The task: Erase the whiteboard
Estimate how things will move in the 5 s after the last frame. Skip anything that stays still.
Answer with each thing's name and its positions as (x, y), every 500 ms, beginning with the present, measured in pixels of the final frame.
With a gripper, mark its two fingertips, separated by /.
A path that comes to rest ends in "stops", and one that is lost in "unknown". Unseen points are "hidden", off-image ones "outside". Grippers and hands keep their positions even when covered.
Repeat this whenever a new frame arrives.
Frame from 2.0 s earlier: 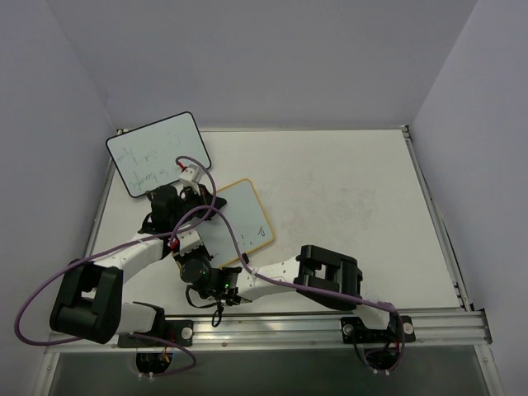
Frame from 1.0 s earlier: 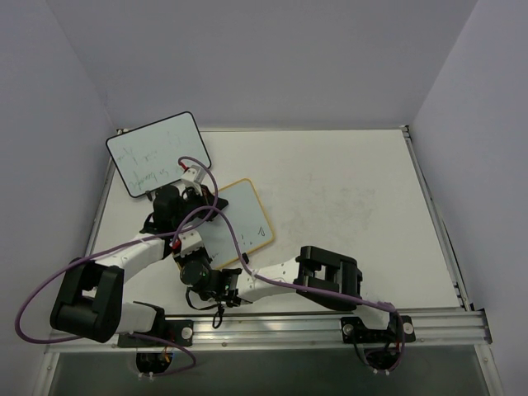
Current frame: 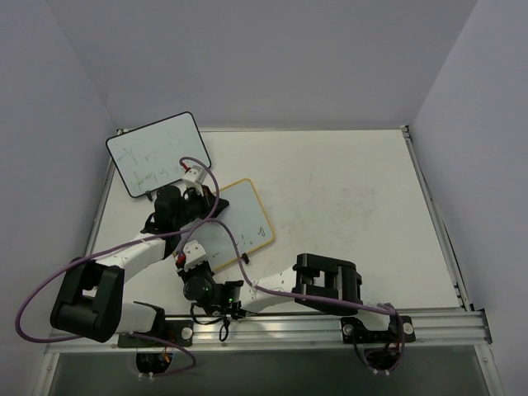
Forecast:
robot's left gripper: (228, 202)/(228, 202) (227, 202)/(227, 202) (227, 202)/(227, 202) (227, 202)/(227, 202) (225, 196)/(225, 196) (214, 167)/(216, 167) (216, 160)/(218, 159) (216, 177)/(218, 176) stops
robot's right gripper: (183, 259)/(187, 257) (198, 248)/(203, 246) (216, 239)/(220, 238) (231, 233)/(235, 233) (236, 231)/(241, 231) (244, 224)/(249, 223) (258, 216)/(263, 215) (264, 214)/(268, 213) (268, 217)/(272, 217) (266, 223)/(270, 222) (261, 223)/(266, 223)

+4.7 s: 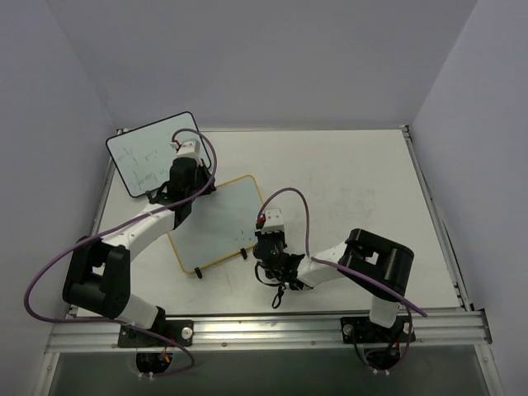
robot's right gripper: (265, 224)/(270, 223) (251, 223)/(255, 222) (228, 231)/(232, 229) (242, 223)/(246, 222) (252, 225)/(256, 224) (227, 232)/(232, 231) (236, 230)/(240, 229) (252, 229)/(256, 228) (263, 223)/(267, 222) (263, 208)/(267, 207) (262, 207)/(266, 207)

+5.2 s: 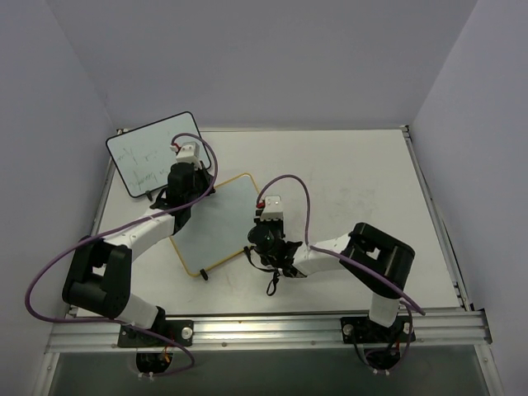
robot's left gripper: (212, 178)/(214, 178) (211, 178)/(213, 178) (211, 178)/(213, 178) (211, 178)/(213, 178) (211, 178)/(213, 178) (210, 178)/(211, 178) (209, 179)/(211, 178) (207, 180)/(209, 180) (199, 177)/(211, 175) (195, 171)/(209, 167) (196, 174)/(210, 170)
robot's right gripper: (265, 215)/(270, 214) (258, 220)/(262, 219) (224, 230)/(228, 229) (214, 241)/(218, 240) (232, 228)/(236, 227) (252, 221)/(256, 221) (279, 199)/(284, 199) (293, 194)/(297, 195) (304, 179)/(308, 180) (321, 173)/(325, 174) (317, 174)/(335, 181)

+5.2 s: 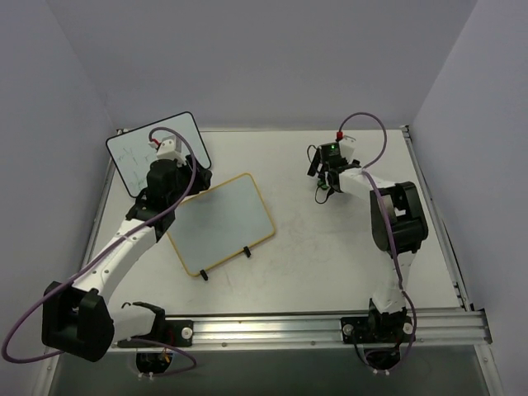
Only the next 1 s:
robot's left gripper: (196, 175)/(211, 172) (190, 166)/(207, 164) (171, 170)/(192, 170)
robot's right gripper: (316, 171)/(338, 180) (306, 164)/(333, 171) (306, 170)/(334, 175)

